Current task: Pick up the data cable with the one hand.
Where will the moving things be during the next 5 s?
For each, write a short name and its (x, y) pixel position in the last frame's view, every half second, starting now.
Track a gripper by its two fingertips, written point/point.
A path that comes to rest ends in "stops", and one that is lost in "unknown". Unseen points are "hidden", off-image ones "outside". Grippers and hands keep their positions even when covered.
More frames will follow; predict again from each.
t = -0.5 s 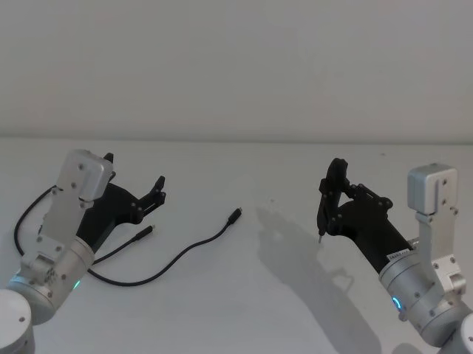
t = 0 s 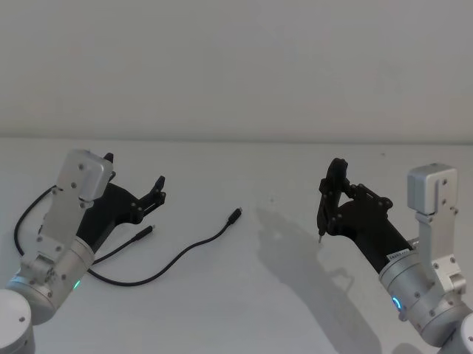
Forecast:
black screwdriver-like tool: (330, 198) (330, 196) (330, 195) (330, 194) (330, 194) (330, 195) (330, 197) (329, 196) (323, 189) stops
left gripper: (110, 154)/(163, 177) (110, 153)/(163, 176) (110, 152)/(163, 175) (110, 150)/(163, 173) (110, 150)/(163, 173) (125, 155)/(174, 180) (140, 160)/(185, 186) (159, 167)/(199, 195) (180, 196)/(213, 227) (185, 214)/(214, 248) (185, 214)/(214, 249)
right gripper: (328, 175)/(340, 178) (328, 174)/(340, 177) (328, 172)/(340, 175) (328, 171)/(340, 174) (328, 171)/(340, 174) (328, 172)/(340, 175) (328, 174)/(340, 177) (327, 173)/(339, 176) (321, 166)/(333, 168) (321, 164)/(333, 167) (324, 167)/(336, 170)

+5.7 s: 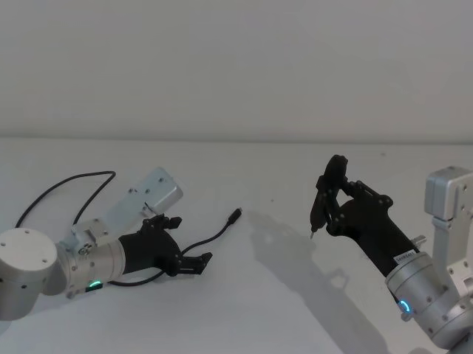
black screwdriver-like tool: (327, 195) (327, 196) (321, 193) (304, 188) (287, 181) (275, 176) (266, 175) (260, 176) (254, 178) (250, 180) (247, 181)
left gripper: (181, 220)/(211, 254) (186, 226)/(205, 249) (190, 235)/(196, 242) (191, 235)/(194, 240) (192, 235)/(195, 240) (195, 239)/(198, 244) (198, 244)/(200, 249) (198, 246)/(201, 252) stops
right gripper: (325, 172)/(337, 175) (325, 173)/(337, 176) (319, 170)/(330, 173) (301, 165)/(313, 168) (283, 158)/(295, 161) (270, 153)/(282, 156) (262, 153)/(274, 155) (255, 154)/(266, 156) (248, 155)/(259, 158) (243, 158)/(255, 160) (240, 159)/(252, 161)

